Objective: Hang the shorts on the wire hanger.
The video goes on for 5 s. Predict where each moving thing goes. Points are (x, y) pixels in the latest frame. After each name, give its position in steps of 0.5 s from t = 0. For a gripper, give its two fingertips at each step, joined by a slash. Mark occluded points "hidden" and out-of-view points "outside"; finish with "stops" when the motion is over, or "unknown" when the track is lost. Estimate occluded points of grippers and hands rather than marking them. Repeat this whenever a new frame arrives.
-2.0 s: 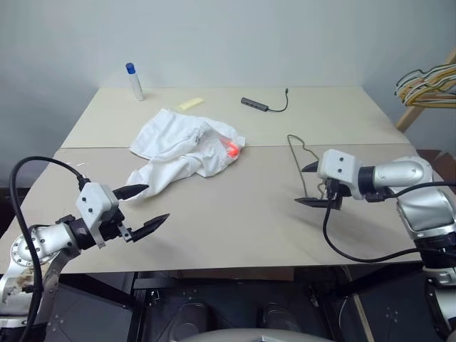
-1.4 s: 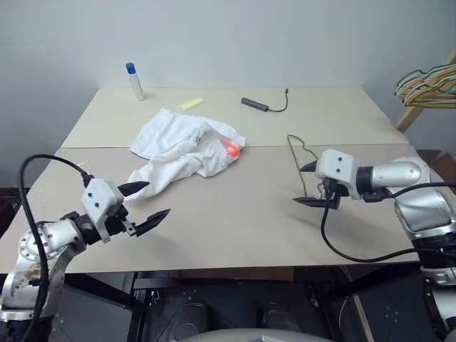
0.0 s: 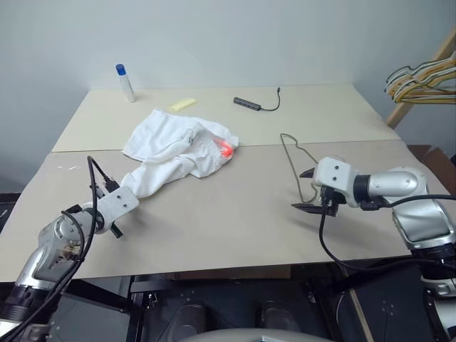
white shorts: (179, 150) (173, 159) (157, 186) (150, 200) (149, 200) (150, 199) (157, 194) (181, 204) (188, 202) (186, 162) (183, 82)
green wire hanger: (304, 164) (303, 164) (302, 163) (298, 161) (296, 163) (294, 163) (295, 163) (286, 161) (287, 161) stops
left gripper: (133, 194)/(138, 201) (133, 225)/(135, 229) (131, 279)/(132, 284) (135, 297)/(136, 301) (141, 299)/(142, 303) (141, 282)/(141, 286) (137, 250)/(137, 255) (146, 277)/(146, 282) (153, 260)/(153, 265) (127, 170)/(129, 176) (76, 41)/(80, 46)
right gripper: (299, 177)/(291, 205) (260, 155)/(256, 187) (204, 149)/(213, 180) (161, 170)/(178, 199) (164, 167)/(159, 195) (182, 178)/(181, 186) (212, 165)/(211, 169) (245, 202)/(243, 206) (244, 193)/(242, 197) (234, 114)/(232, 118) (277, 47)/(275, 53)

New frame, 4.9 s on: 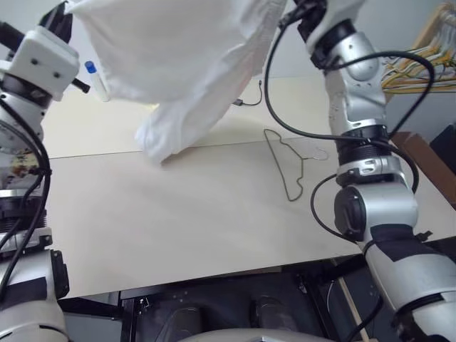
white shorts: (180, 61) (197, 167) (199, 197) (198, 201) (191, 204) (185, 207) (180, 209) (175, 210) stops
green wire hanger: (291, 160) (287, 160) (289, 161) (290, 162) (285, 161) (279, 160) (276, 160) (279, 163) (282, 161) (298, 149) (318, 131)
left gripper: (66, 1)/(71, 6) (114, 202)/(115, 206) (130, 265)/(130, 270) (132, 262)/(123, 284) (152, 203)/(152, 240) (177, 181)/(181, 218) (192, 175)/(196, 209) (197, 177)/(201, 212) (205, 180)/(210, 217) (198, 166)/(210, 196) (192, 153)/(212, 175)
right gripper: (282, 17)/(280, 23) (258, 168)/(255, 172) (261, 211)/(259, 215) (278, 215)/(282, 241) (292, 171)/(286, 183) (288, 169)/(281, 180) (287, 177)/(284, 186) (294, 176)/(289, 181) (292, 174)/(282, 187) (303, 170)/(298, 177) (318, 159)/(317, 162)

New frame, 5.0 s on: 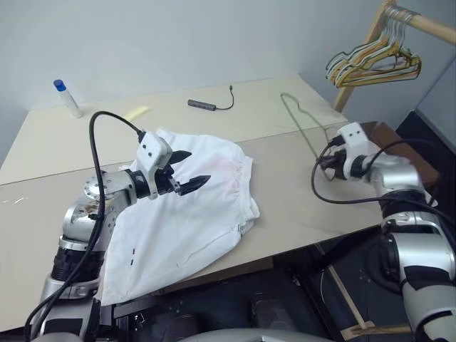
white shorts: (175, 211) (178, 210) (179, 209) (178, 209) (179, 209) (181, 209) (183, 208) stops
green wire hanger: (318, 131) (255, 105) (227, 107) (224, 115) (212, 113) (170, 104) (172, 106) (175, 108) (183, 105) (250, 120) (309, 178)
left gripper: (192, 153)/(212, 175) (201, 117)/(209, 119) (204, 109)/(209, 109) (200, 115)/(203, 115) (188, 108)/(191, 108) (133, 102)/(135, 104) (136, 104)/(139, 106) (140, 106)/(142, 109) (155, 112)/(159, 118) (181, 147)/(190, 164) (197, 177)/(206, 205)
right gripper: (318, 159)/(317, 162) (276, 148)/(274, 151) (256, 151)/(254, 154) (254, 157)/(252, 160) (259, 143)/(241, 172) (264, 183)/(264, 199) (246, 184)/(245, 196) (228, 185)/(226, 193) (220, 183)/(218, 187) (261, 187)/(259, 191) (309, 225)/(307, 228)

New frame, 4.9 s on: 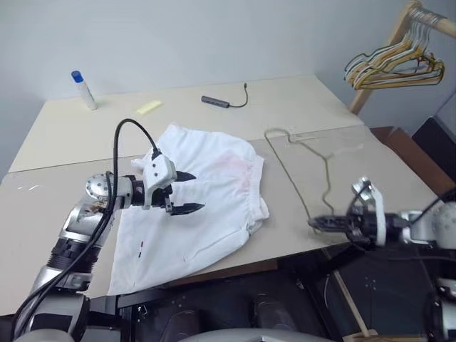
white shorts: (185, 206) (181, 208) (183, 207) (183, 207) (185, 206) (189, 204) (195, 202) (189, 208) (182, 212) stops
green wire hanger: (311, 173) (304, 198) (310, 193) (300, 195) (285, 184) (278, 173) (256, 156) (232, 160) (216, 166) (213, 163) (208, 150)
left gripper: (197, 177)/(206, 205) (198, 176)/(206, 205) (197, 180)/(205, 208) (195, 182)/(203, 210) (195, 182)/(204, 210) (196, 185)/(205, 213) (187, 149)/(200, 182) (184, 142)/(189, 175) (185, 148)/(185, 173) (184, 156)/(190, 166) (180, 144)/(186, 153)
right gripper: (309, 220)/(308, 224) (307, 242)/(306, 246) (311, 233)/(309, 236) (305, 235)/(303, 238) (298, 228)/(296, 231) (293, 212)/(292, 216) (285, 194)/(283, 197) (273, 188)/(270, 191) (264, 186)/(262, 190) (265, 182)/(262, 188) (278, 159)/(268, 180)

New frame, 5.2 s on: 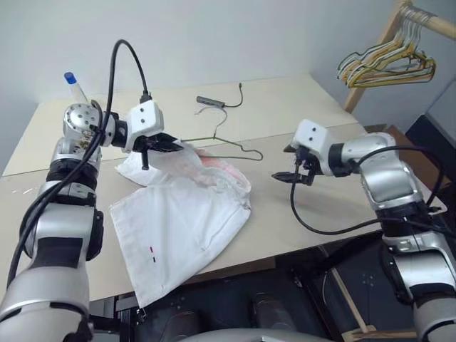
white shorts: (178, 212) (173, 210) (171, 209) (177, 207) (190, 204) (192, 204) (195, 201) (199, 199) (200, 200) (202, 201) (212, 199)
green wire hanger: (207, 145) (200, 138) (196, 135) (192, 135) (188, 142) (187, 154) (187, 154) (190, 148) (192, 147) (195, 148) (210, 146)
left gripper: (178, 140)/(184, 148) (171, 134)/(177, 143) (167, 132)/(174, 141) (161, 133)/(169, 142) (153, 138)/(162, 148) (151, 148)/(160, 157) (150, 146)/(158, 156) (154, 141)/(162, 151) (156, 140)/(164, 150) (159, 141)/(167, 151) (161, 137)/(169, 149)
right gripper: (283, 150)/(271, 176) (250, 186)/(239, 197) (240, 189)/(237, 193) (246, 181)/(244, 185) (260, 170)/(259, 174) (262, 169)/(260, 172) (260, 149)/(258, 153) (245, 148)/(243, 151) (241, 145)/(237, 152) (236, 147)/(231, 154) (242, 150)/(241, 155)

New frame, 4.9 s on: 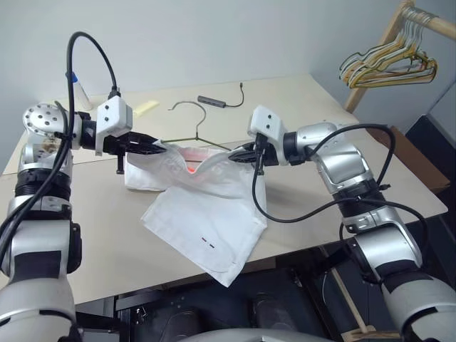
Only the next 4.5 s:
white shorts: (202, 202) (250, 190) (298, 179) (343, 167) (391, 165) (412, 166) (414, 171) (415, 179) (416, 186) (428, 197)
green wire hanger: (195, 148) (271, 142) (347, 137) (423, 135) hidden hidden hidden hidden hidden hidden
left gripper: (160, 140)/(167, 150) (166, 125)/(177, 144) (173, 109)/(186, 137) (184, 92)/(199, 129) (193, 94)/(210, 131) (198, 98)/(213, 135) (190, 105)/(205, 141) (169, 121)/(188, 151) (149, 137)/(171, 161) (140, 156)/(164, 177)
right gripper: (230, 152)/(228, 157) (292, 139)/(291, 144) (353, 126)/(354, 130) (419, 117)/(421, 121) outside outside outside outside (303, 93)/(276, 118) (281, 117)/(260, 143)

